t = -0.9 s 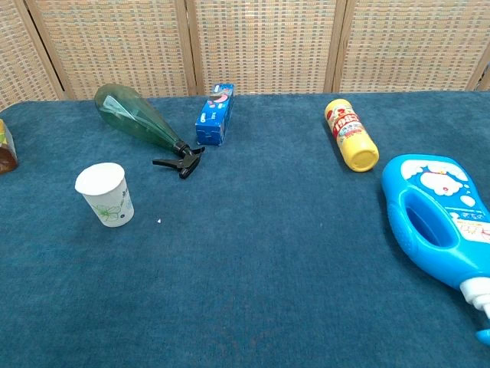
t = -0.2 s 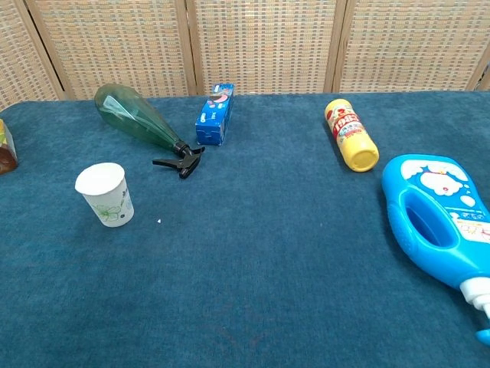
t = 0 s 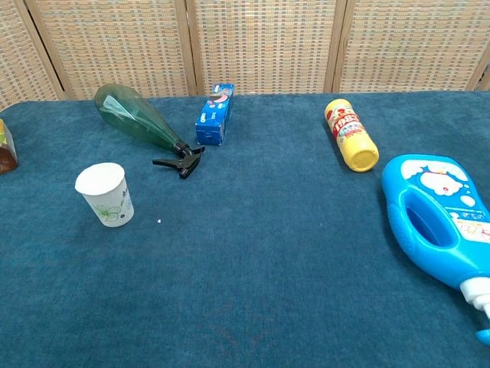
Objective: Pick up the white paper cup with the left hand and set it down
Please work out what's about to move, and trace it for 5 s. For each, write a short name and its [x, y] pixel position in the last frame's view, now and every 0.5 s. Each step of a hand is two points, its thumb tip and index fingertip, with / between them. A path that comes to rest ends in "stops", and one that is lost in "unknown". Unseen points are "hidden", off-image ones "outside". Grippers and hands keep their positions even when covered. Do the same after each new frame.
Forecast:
white paper cup: [106, 195] [106, 195] [106, 195] [106, 195] [101, 198] [120, 180] [143, 184] [136, 197] [119, 211] stops
left robot hand: outside [8, 170]/[47, 89] [54, 188]/[98, 121] [77, 206]/[118, 149] [87, 204]/[111, 169] [109, 186]/[123, 153] [128, 191]/[138, 158] [118, 206]/[132, 174] [98, 205]/[122, 156] [96, 206]/[126, 156] [121, 211]/[158, 160]

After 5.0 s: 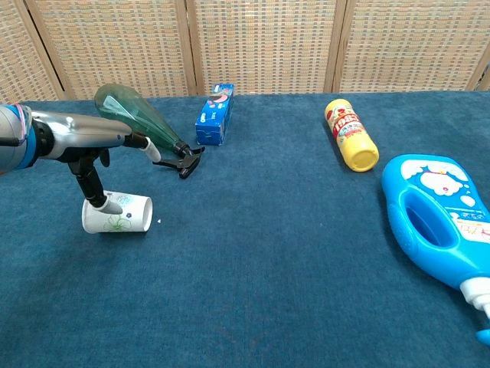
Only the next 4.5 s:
white paper cup: [116, 212] [116, 213] [116, 213] [109, 220] [131, 195] [155, 168] [152, 198] [144, 210] [123, 208] [111, 207]
left robot hand: [121, 211]/[158, 160] [116, 230]/[156, 182] [118, 238]/[154, 195] [126, 232]/[146, 208] [148, 201]/[164, 173] [163, 161]/[171, 133] [160, 192]/[170, 163] [149, 205]/[162, 175] [114, 209]/[133, 164] [93, 211]/[116, 157]

